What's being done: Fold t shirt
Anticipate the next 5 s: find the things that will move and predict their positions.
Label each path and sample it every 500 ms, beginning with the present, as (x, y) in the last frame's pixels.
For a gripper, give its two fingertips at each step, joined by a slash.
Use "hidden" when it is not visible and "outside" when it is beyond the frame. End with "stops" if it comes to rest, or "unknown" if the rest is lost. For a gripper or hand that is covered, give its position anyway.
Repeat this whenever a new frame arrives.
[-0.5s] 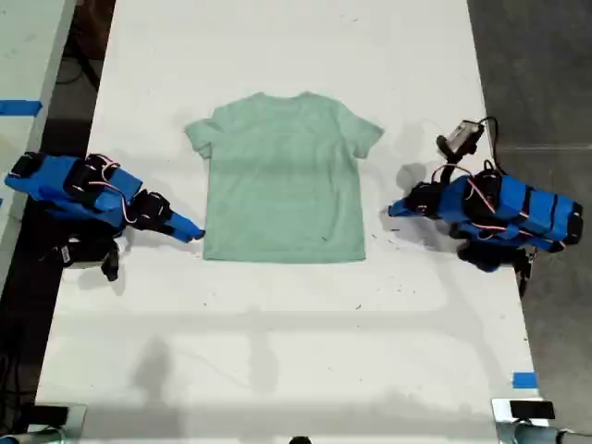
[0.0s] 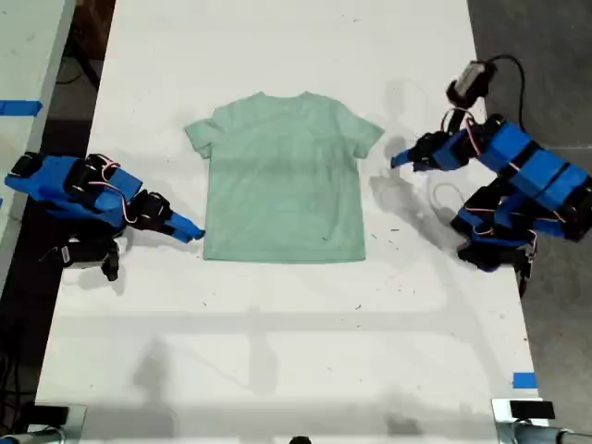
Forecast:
robot's right gripper: (409, 168)/(422, 173) (384, 126)/(399, 130) (372, 118)/(374, 119) (308, 158)/(316, 156) (376, 102)/(378, 103) (394, 195)/(395, 196) (397, 231)/(399, 231) stops

